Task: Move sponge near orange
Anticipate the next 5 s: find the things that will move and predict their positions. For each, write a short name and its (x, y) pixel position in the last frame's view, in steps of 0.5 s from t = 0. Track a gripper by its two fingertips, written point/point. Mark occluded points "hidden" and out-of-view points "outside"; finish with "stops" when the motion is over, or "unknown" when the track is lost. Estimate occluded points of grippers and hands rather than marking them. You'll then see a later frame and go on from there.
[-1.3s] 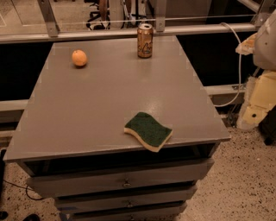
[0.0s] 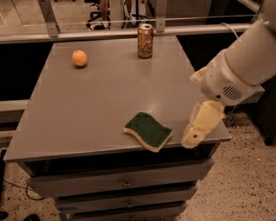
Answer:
green and yellow sponge: (148, 131) (148, 129) (148, 127) (146, 120) (138, 103) (131, 86) (126, 72) (122, 58) (113, 50) (102, 51) (94, 53)
robot gripper with cream fingers: (186, 145)/(191, 78) (171, 144)/(177, 91) (156, 144)/(163, 104) (143, 138)/(152, 107) (137, 121)/(145, 91) (130, 104)/(138, 76) (125, 90)/(133, 62) (122, 75)/(129, 49) (113, 66)/(120, 41) (101, 66)/(107, 42) (95, 68)/(101, 44)

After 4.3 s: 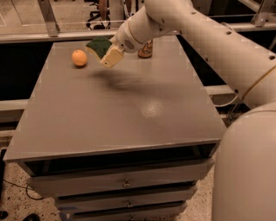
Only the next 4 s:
green and yellow sponge: (104, 50) (97, 52) (96, 55) (99, 57) (99, 58) (100, 63) (101, 68) stops
robot gripper with cream fingers: (103, 65)/(110, 41) (97, 67)/(103, 44) (97, 69)/(103, 46) (99, 71)/(105, 48) (98, 72)/(105, 49) (97, 76)/(105, 49) (98, 79)/(111, 44) (100, 82)/(118, 43) (103, 88)/(125, 47)

